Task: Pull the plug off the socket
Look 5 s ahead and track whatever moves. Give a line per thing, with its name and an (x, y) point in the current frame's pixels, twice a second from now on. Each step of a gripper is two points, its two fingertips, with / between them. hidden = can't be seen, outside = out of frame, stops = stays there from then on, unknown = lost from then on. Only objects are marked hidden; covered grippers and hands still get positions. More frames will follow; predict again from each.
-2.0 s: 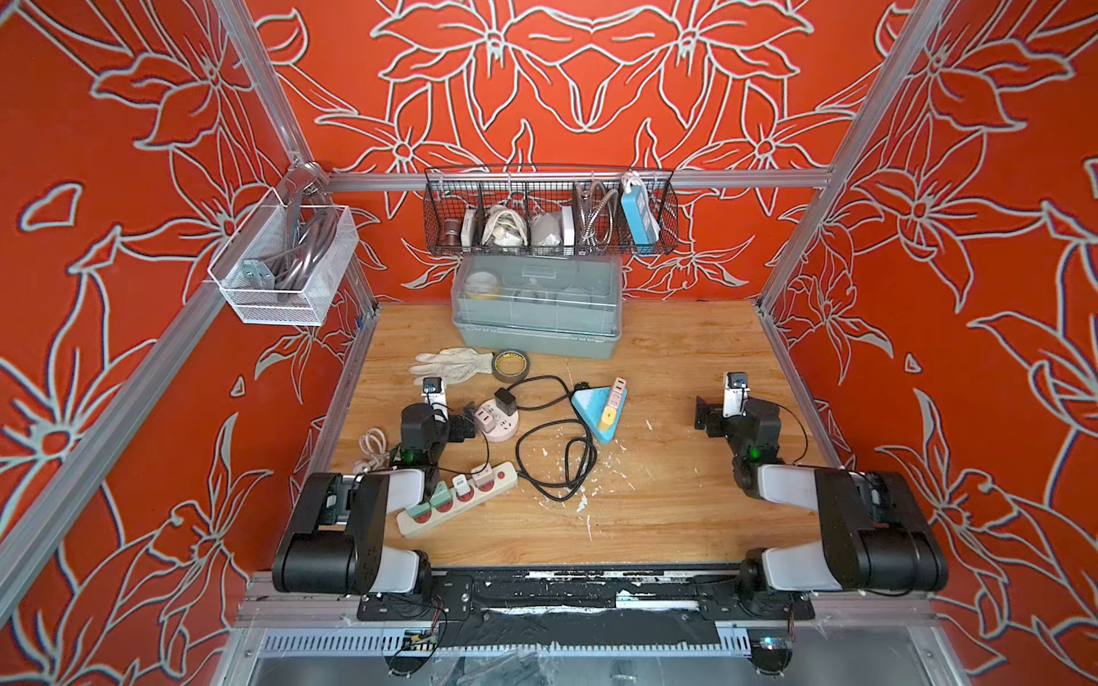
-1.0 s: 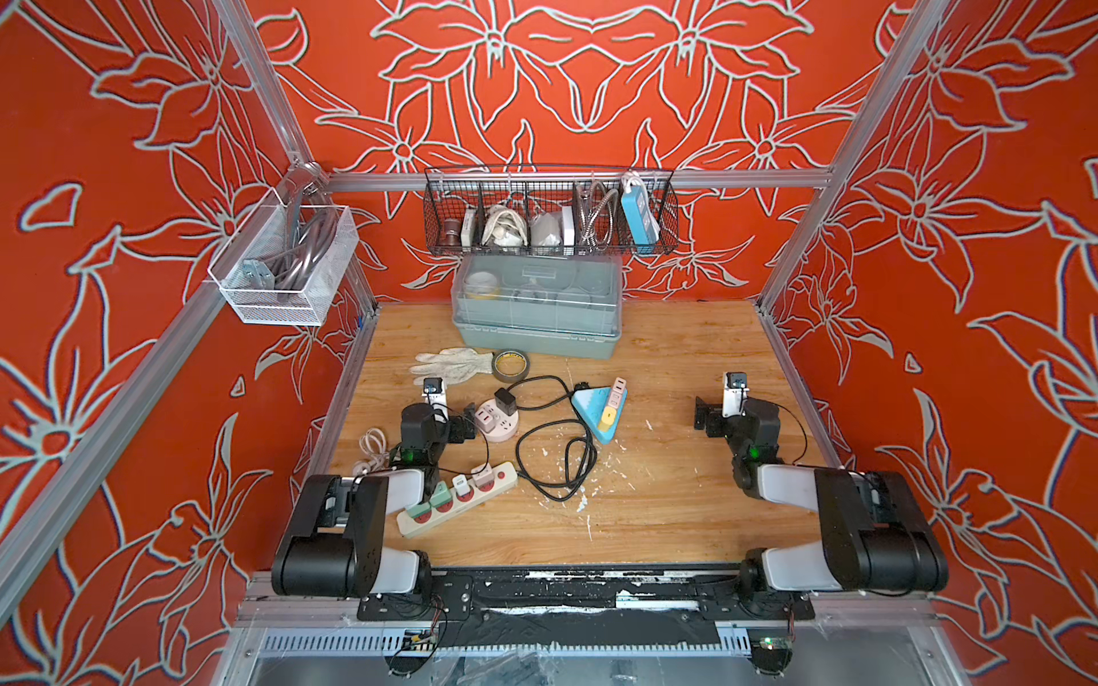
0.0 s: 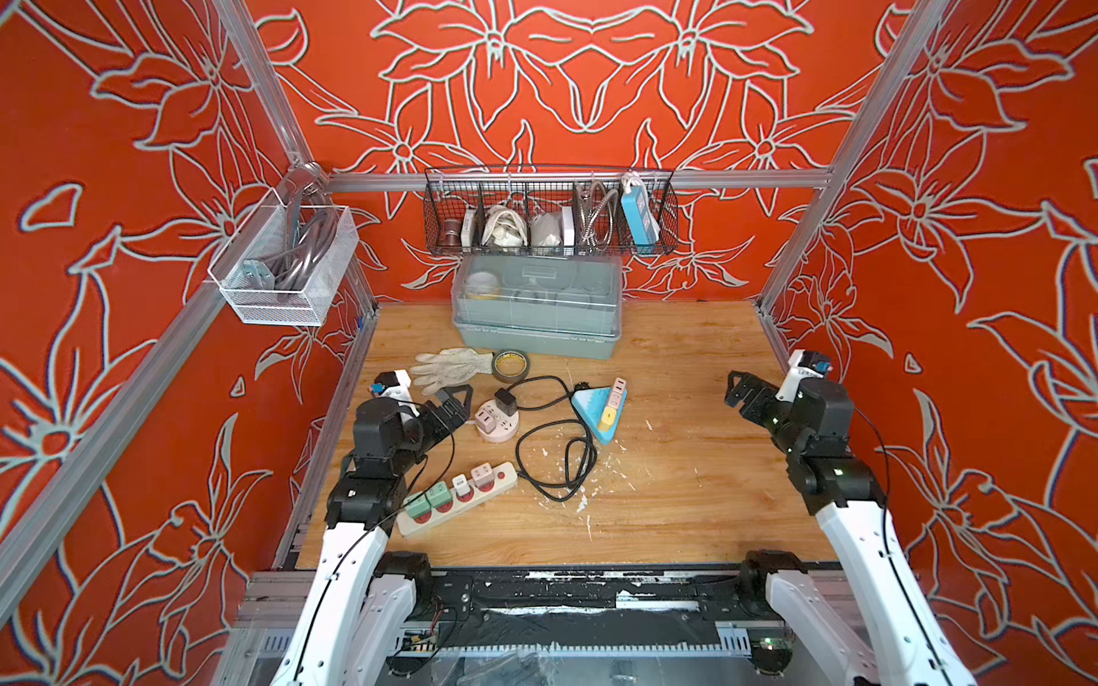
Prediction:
blue triangular socket: (597, 412) (597, 412) (597, 412) (597, 412) (597, 412) (597, 412) (597, 412) (600, 413) (611, 426) (617, 430) (619, 430)
pink cube plug: (619, 386) (619, 386) (619, 386) hidden hidden (619, 386) (619, 386) (621, 388) hidden (630, 412) (631, 410)
pink cube plug: (614, 400) (614, 400) (614, 400) hidden hidden (614, 400) (614, 400) (618, 401) hidden (630, 422) (631, 422)
yellow cube plug: (607, 417) (607, 417) (607, 417) hidden hidden (607, 417) (607, 417) (611, 418) (624, 435) stops
robot's left gripper: (443, 410)/(469, 388) (511, 449)/(543, 439) (535, 456)/(571, 459) (526, 455)/(563, 461) (547, 416)/(574, 414) (577, 400)/(594, 395) (569, 398)/(587, 391) (579, 408)/(591, 402) (588, 432)/(598, 423) (585, 424)/(596, 414) (590, 423)/(598, 415)
robot's right gripper: (731, 372)/(773, 391) (679, 404)/(717, 418) (631, 410)/(661, 414) (602, 412)/(629, 414) (601, 411)/(628, 412) (614, 405)/(643, 406) (619, 411)/(650, 410) (623, 410)/(654, 409) (629, 419)/(661, 419) (620, 399)/(645, 401) (622, 396)/(643, 397)

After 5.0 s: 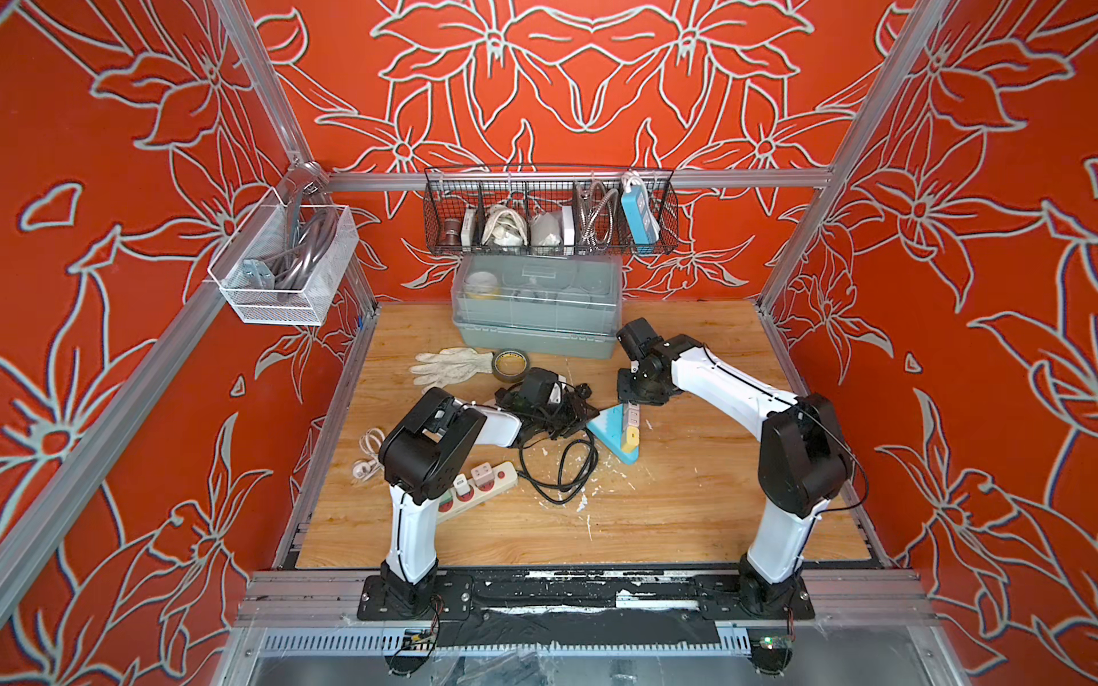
pink cube plug: (631, 410) (632, 410) (633, 410) (634, 411) (637, 412) (642, 412) (643, 410) (646, 410) (666, 420) (683, 429) (683, 429)
robot's right gripper: (621, 395)/(642, 397) (623, 399)/(639, 401) (628, 396)/(638, 398) (631, 395)/(641, 398) (632, 401)/(642, 404) (636, 401)/(647, 404) (635, 399)/(646, 401) (653, 388)/(663, 390) (671, 413)/(681, 418) (678, 412)/(701, 424) (646, 409)/(669, 415)

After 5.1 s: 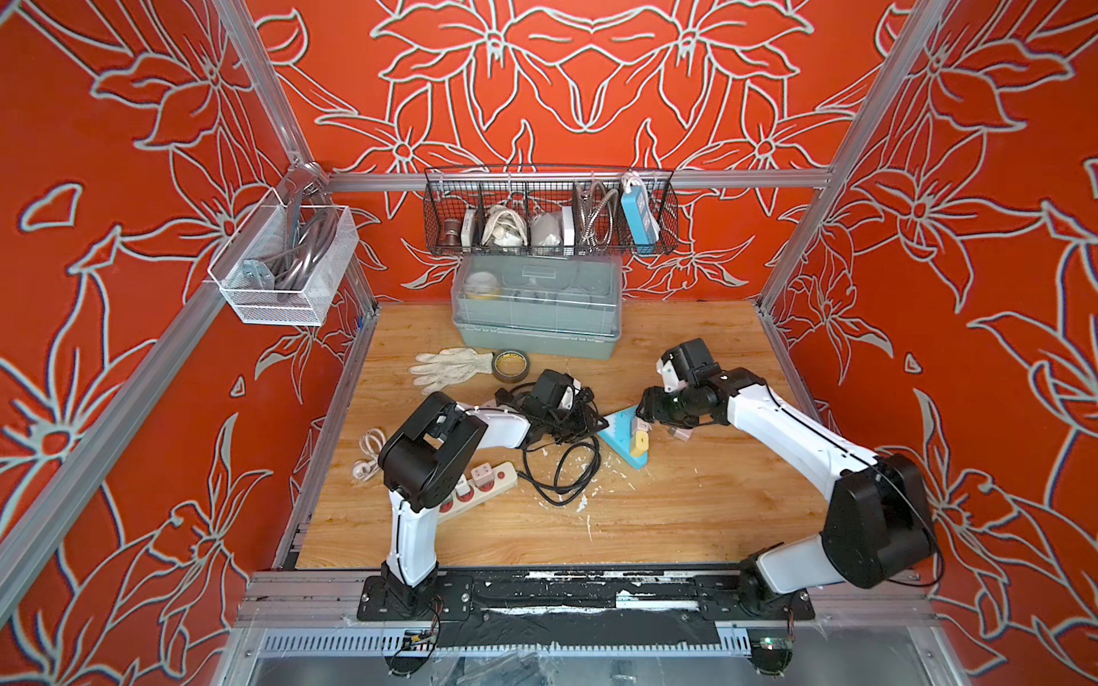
pink cube plug: (640, 424) (640, 424) (640, 424) (642, 424) (650, 410) (654, 391) (654, 374) stops
robot's right gripper: (638, 411)/(660, 415) (633, 420)/(653, 423) (635, 421)/(646, 423) (637, 422)/(649, 423) (645, 398)/(656, 400) (670, 384)/(680, 387) (652, 366)/(661, 370) (663, 364)/(682, 373) (658, 393)/(682, 402) (635, 427)/(660, 432) (632, 437)/(653, 440)

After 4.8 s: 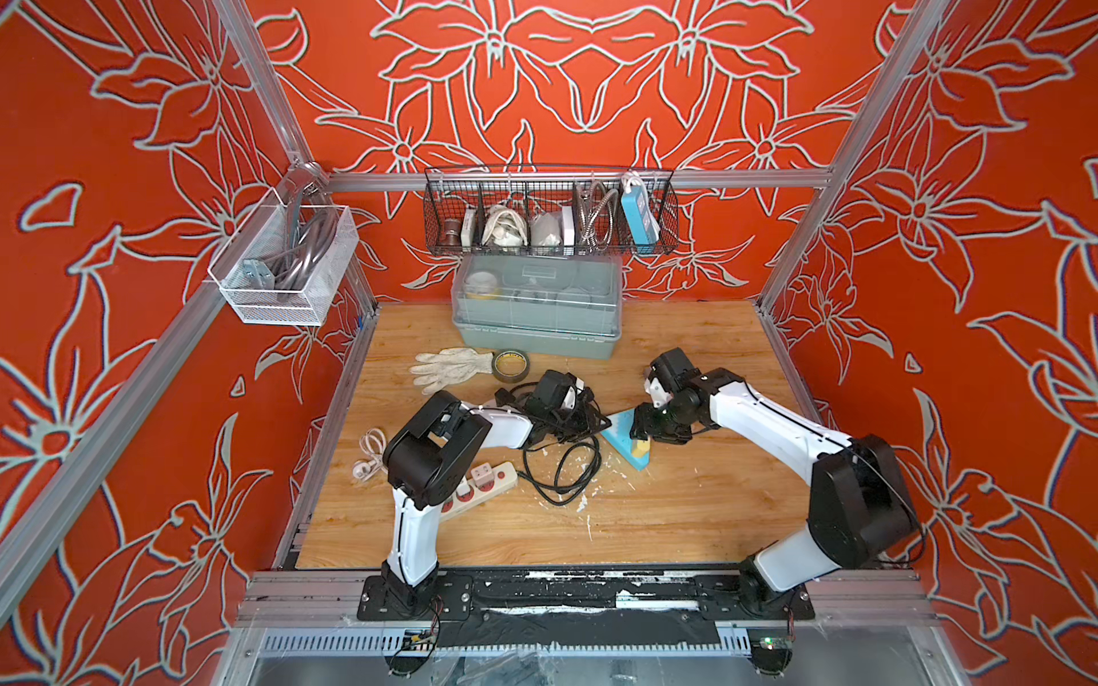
yellow cube plug: (642, 442) (642, 442) (642, 442) (643, 442) (645, 442) (647, 441) (647, 426) (678, 402) (688, 396) hidden hidden
robot's left gripper: (599, 431)/(607, 427) (599, 432)/(607, 428) (598, 432)/(607, 428) (603, 433)/(612, 429) (601, 431)/(610, 427) (603, 432)/(611, 427) (604, 430)/(612, 426) (606, 428)/(615, 423) (599, 427)/(619, 419) (586, 414)/(614, 407) (530, 429)/(563, 427)
robot's right gripper: (631, 434)/(654, 437) (635, 437)/(647, 439) (635, 437)/(647, 439) (641, 435)/(654, 437) (635, 434)/(648, 436) (638, 431)/(651, 433) (636, 414)/(649, 417) (680, 389)/(692, 394) (686, 384)/(696, 391) (691, 385)/(707, 396) (680, 380)/(709, 395)

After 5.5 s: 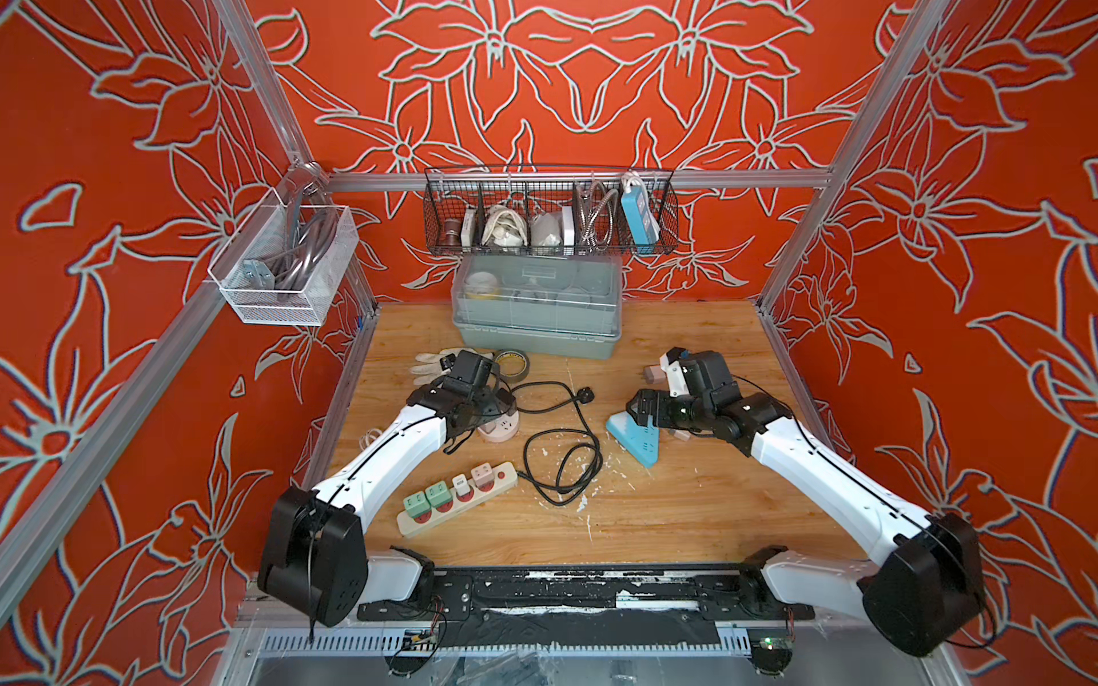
robot's left gripper: (467, 417)/(491, 406) (474, 424)/(491, 413) (476, 428)/(491, 416) (480, 427)/(488, 419) (484, 429)/(491, 421) (489, 429)/(496, 421) (491, 430)/(498, 421) (487, 430)/(493, 421) (484, 425)/(492, 417) (476, 428)/(484, 420) (460, 412)/(469, 406)
robot's right gripper: (627, 406)/(664, 409) (605, 415)/(641, 414) (567, 408)/(602, 409) (530, 399)/(557, 404) (518, 419)/(536, 422) (506, 418)/(520, 421) (508, 418)/(515, 422) (511, 419)/(519, 424) (510, 418)/(518, 423) (507, 422)/(514, 426) (515, 417)/(523, 422)

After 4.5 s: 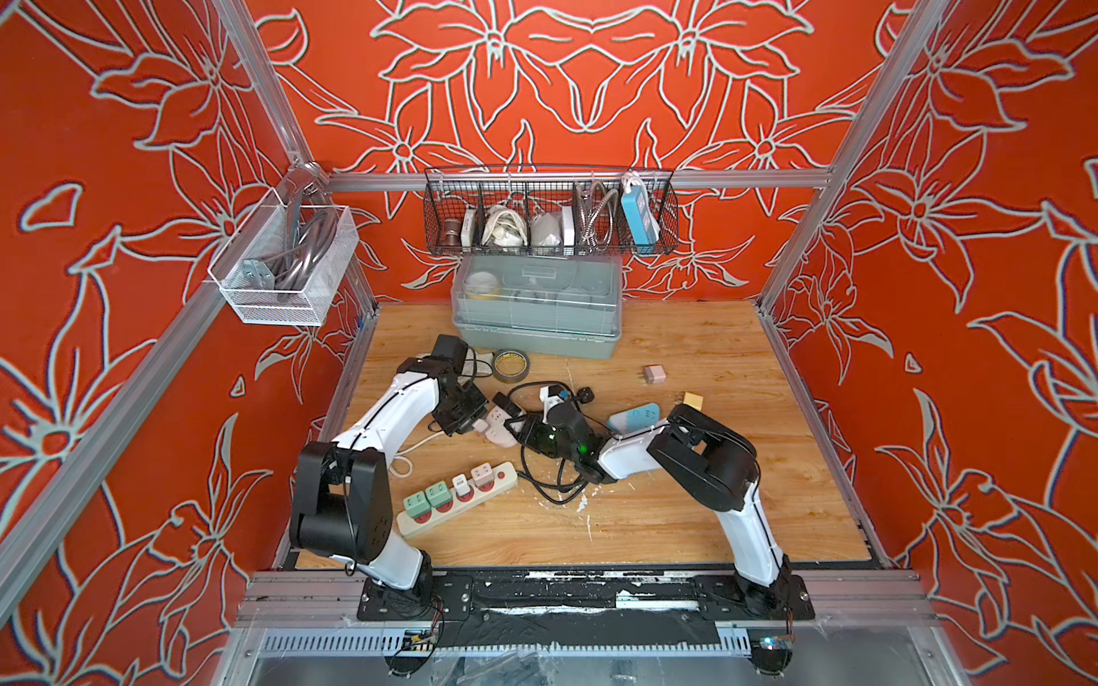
pink cube plug: (480, 424) (465, 413) (465, 386) (468, 392) (471, 398) (474, 403) hidden hidden hidden hidden (474, 403)
robot's left gripper: (473, 425)/(482, 417) (460, 412)/(469, 405) (461, 387)/(466, 379) (474, 397)/(478, 389) (470, 409)/(479, 393) (459, 417)/(471, 396) (483, 415)/(495, 393) (501, 409)/(512, 389) (511, 406)/(516, 394) (509, 401)/(515, 392) (500, 408)/(507, 399)

